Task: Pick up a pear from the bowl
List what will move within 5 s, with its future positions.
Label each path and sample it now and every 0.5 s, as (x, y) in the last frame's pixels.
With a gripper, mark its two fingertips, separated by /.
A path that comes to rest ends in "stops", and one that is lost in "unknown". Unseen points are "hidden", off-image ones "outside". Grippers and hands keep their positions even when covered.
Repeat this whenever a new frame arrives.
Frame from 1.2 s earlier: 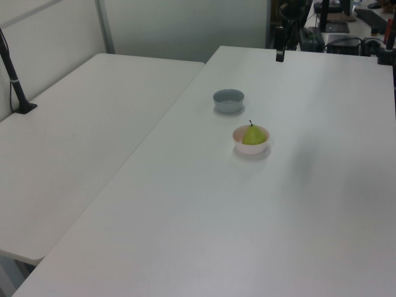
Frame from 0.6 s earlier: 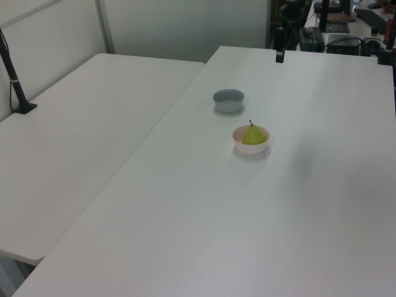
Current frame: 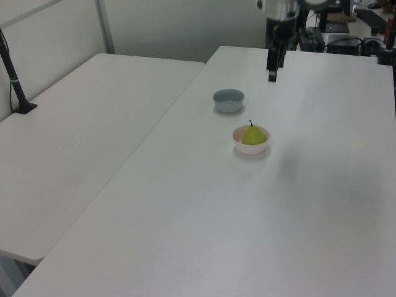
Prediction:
green pear: (254, 137) (254, 137) (254, 137) (254, 137) (254, 137) (253, 136) (252, 128) (256, 103) (263, 93) (259, 105) (258, 110)
gripper: (279, 69)/(272, 82) (261, 108)/(256, 122) (256, 122)/(252, 136) (255, 127)/(252, 142) (254, 130)/(251, 144) (253, 131)/(250, 143) (252, 124)/(249, 136) (254, 94)/(250, 107) (266, 82)/(261, 92) (260, 100)/(255, 110) (260, 98)/(254, 111)

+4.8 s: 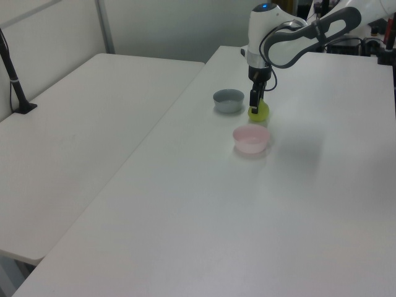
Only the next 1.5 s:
gripper: (260, 101)/(255, 113) (259, 89)/(253, 103) (273, 64)/(264, 78) (290, 52)/(279, 65)

